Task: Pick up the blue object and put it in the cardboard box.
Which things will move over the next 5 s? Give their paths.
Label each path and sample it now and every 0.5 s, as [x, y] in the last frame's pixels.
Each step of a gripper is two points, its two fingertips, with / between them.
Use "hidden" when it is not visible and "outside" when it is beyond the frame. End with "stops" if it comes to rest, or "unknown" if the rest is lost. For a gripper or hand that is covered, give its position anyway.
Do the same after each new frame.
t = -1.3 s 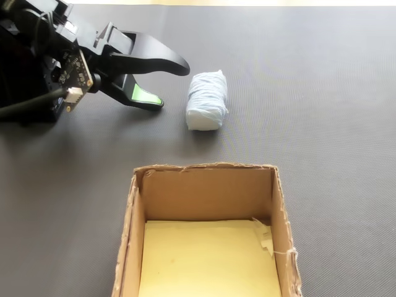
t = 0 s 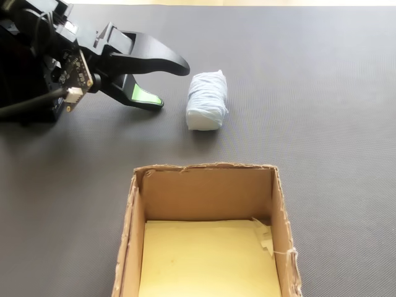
light blue yarn spool: [207, 101] [207, 101] [207, 101] [207, 101] [207, 101] [207, 101] [209, 101] [215, 103] [212, 103] [213, 100] [199, 92]
black gripper with green pad: [187, 72]/[162, 105] [187, 72]/[162, 105] [187, 72]/[162, 105] [187, 72]/[162, 105] [193, 62]/[170, 98] [203, 61]/[172, 93] [212, 80]/[173, 101] [226, 96]/[182, 111] [231, 103]/[191, 115] [233, 102]/[198, 114] [219, 90]/[186, 107]

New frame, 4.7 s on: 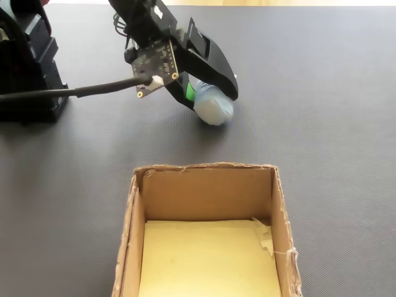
light blue yarn spool: [216, 98] [188, 88] [189, 88] [191, 88] [198, 94] [194, 177] [191, 286] [186, 272] stops
black gripper with green pad: [235, 98]/[201, 111] [208, 84]/[175, 104] [207, 89]/[176, 108] [206, 93]/[176, 112] [211, 104]/[183, 122] [204, 166]/[185, 177] [207, 161]/[192, 179] [223, 83]/[202, 120] [215, 65]/[192, 102] [205, 56]/[179, 92] [188, 79]/[161, 109]

